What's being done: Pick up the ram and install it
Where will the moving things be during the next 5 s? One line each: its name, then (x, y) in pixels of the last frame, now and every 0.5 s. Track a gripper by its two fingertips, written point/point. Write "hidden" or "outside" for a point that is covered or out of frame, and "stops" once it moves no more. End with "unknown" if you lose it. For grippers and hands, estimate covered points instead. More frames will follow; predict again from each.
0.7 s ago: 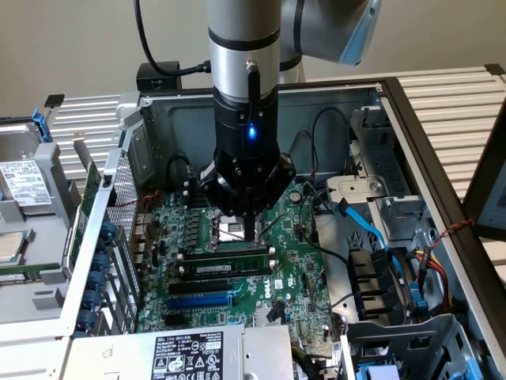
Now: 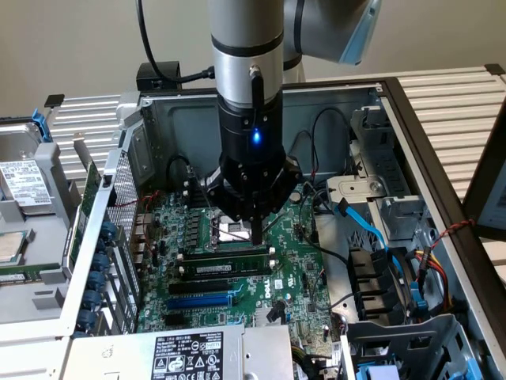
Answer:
black robot gripper: (257, 244)/(256, 240) (259, 247)/(258, 243) (260, 250)/(259, 246) (260, 252)/(259, 248) (259, 255)/(258, 251) (259, 257)/(258, 253) stops

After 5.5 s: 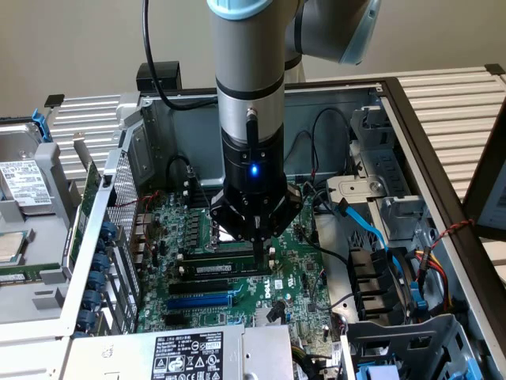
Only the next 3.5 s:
black robot gripper: (259, 261)/(258, 257) (258, 258)/(257, 254) (257, 255)/(256, 251) (256, 251)/(256, 248) (251, 245)/(251, 241) (242, 243)/(242, 239) (233, 241)/(233, 237) (224, 241)/(224, 237)

